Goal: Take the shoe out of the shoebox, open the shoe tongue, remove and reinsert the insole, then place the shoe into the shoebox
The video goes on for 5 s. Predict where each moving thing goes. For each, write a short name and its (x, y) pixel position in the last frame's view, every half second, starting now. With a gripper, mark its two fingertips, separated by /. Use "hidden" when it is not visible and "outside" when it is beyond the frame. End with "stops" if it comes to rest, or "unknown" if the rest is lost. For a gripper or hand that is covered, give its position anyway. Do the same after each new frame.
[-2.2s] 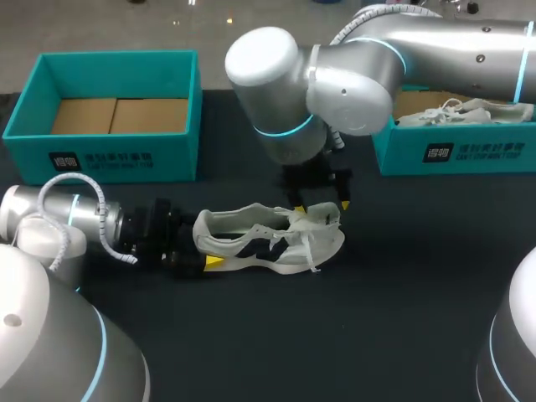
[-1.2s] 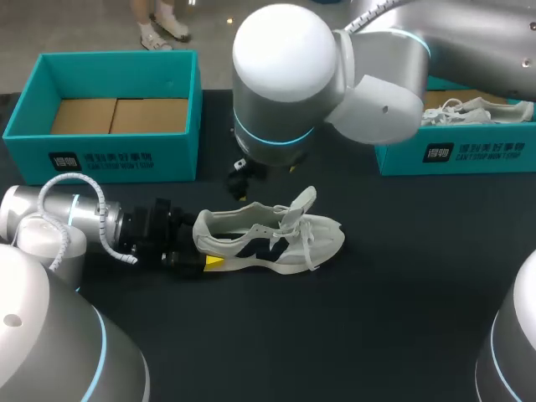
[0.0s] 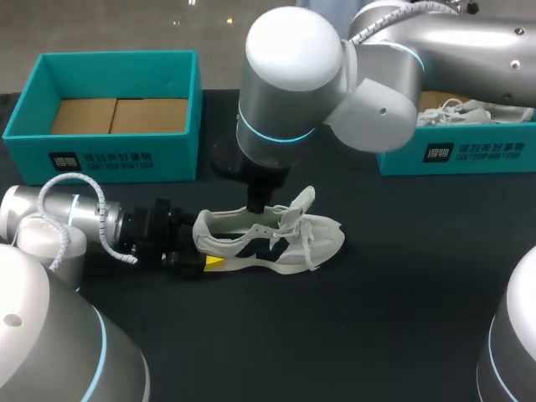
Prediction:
robot's right gripper: (254, 209)/(259, 189) (258, 199)/(258, 199) (245, 201)/(245, 201) (247, 222)/(247, 222) (252, 232)/(252, 232) (254, 232)/(254, 232) (252, 241)/(253, 231) (250, 248)/(251, 237) (251, 243)/(252, 242) (252, 240)/(252, 240) (254, 232)/(254, 232)

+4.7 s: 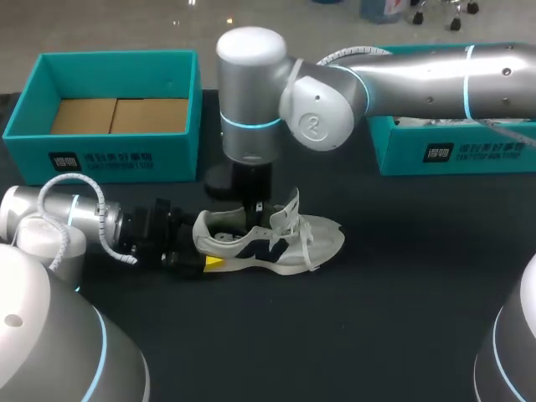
black insole: (268, 242) (269, 239) (271, 234) (262, 231) (255, 231) (256, 232) (256, 232) (254, 230) (239, 218) (232, 204) (228, 190)
robot's right gripper: (252, 237)/(252, 237) (260, 229)/(260, 229) (265, 221)/(265, 221) (250, 215)/(250, 215) (239, 219)/(239, 217) (243, 224)/(239, 215) (241, 227)/(235, 218) (236, 223)/(235, 223) (224, 204)/(223, 204) (216, 175)/(216, 174) (214, 159)/(214, 159)

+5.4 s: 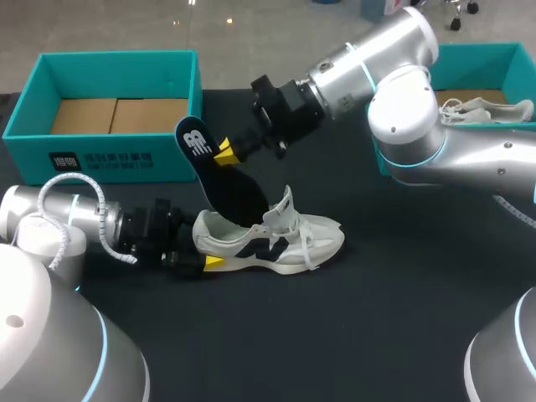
black insole: (224, 178) (224, 178) (226, 148) (229, 120) (250, 112) (255, 107) (267, 122) (278, 137) (294, 145) (315, 145) (334, 148)
robot's right gripper: (215, 161)/(215, 160) (215, 161)/(215, 160) (218, 127)/(218, 126) (223, 99)/(223, 99) (243, 91)/(243, 90) (249, 87)/(249, 87) (255, 87)/(256, 87) (277, 111)/(277, 111) (286, 127)/(287, 127) (306, 112)/(306, 112) (340, 122)/(340, 122)

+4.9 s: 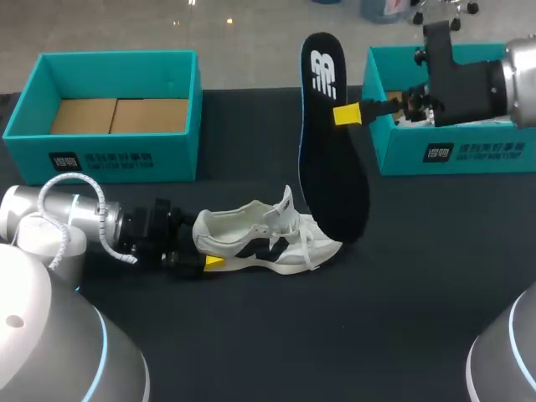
black insole: (332, 144) (343, 163) (332, 167) stops
robot's left gripper: (223, 232)/(222, 261) (223, 232)/(222, 261) (223, 232)/(222, 261) (223, 232)/(222, 261) (223, 232)/(222, 261) (224, 232)/(223, 262) (221, 231)/(220, 265) (207, 228)/(204, 262) (200, 222)/(193, 255) (196, 220)/(190, 253) (194, 218)/(190, 250)
robot's right gripper: (335, 116)/(335, 116) (348, 136)/(348, 136) (335, 142)/(336, 141) stops

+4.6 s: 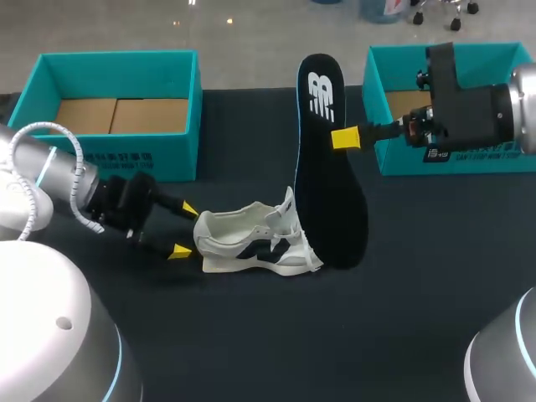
robot's left gripper: (194, 220)/(189, 253) (194, 216)/(190, 248) (197, 208)/(194, 240) (204, 204)/(202, 237) (211, 206)/(207, 241) (214, 206)/(210, 241) (212, 207)/(209, 242) (218, 202)/(215, 237) (236, 188)/(230, 222) (254, 196)/(251, 224) (262, 213)/(261, 226)

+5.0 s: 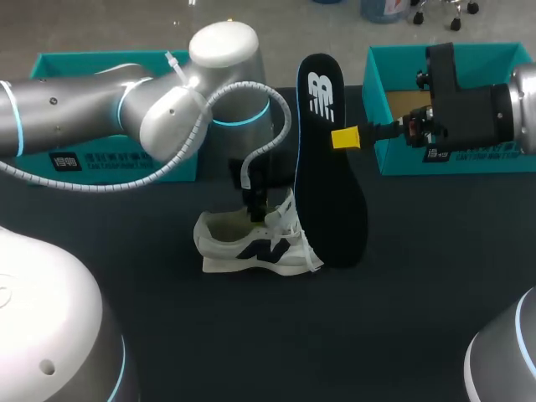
white sneaker: (269, 240) (269, 240) (267, 242) (264, 236) (260, 226) (267, 220) (272, 217) (277, 218) (280, 221) (282, 223) (283, 226)
robot's left gripper: (262, 213)/(261, 226) (262, 228)/(262, 229) (261, 229)/(261, 230) (261, 220)/(260, 222) (261, 210)/(260, 211) (272, 205)/(270, 205) (280, 204)/(278, 203) (283, 205)/(281, 205) (291, 212)/(290, 212) (306, 218)/(291, 215) (327, 190)/(289, 192)

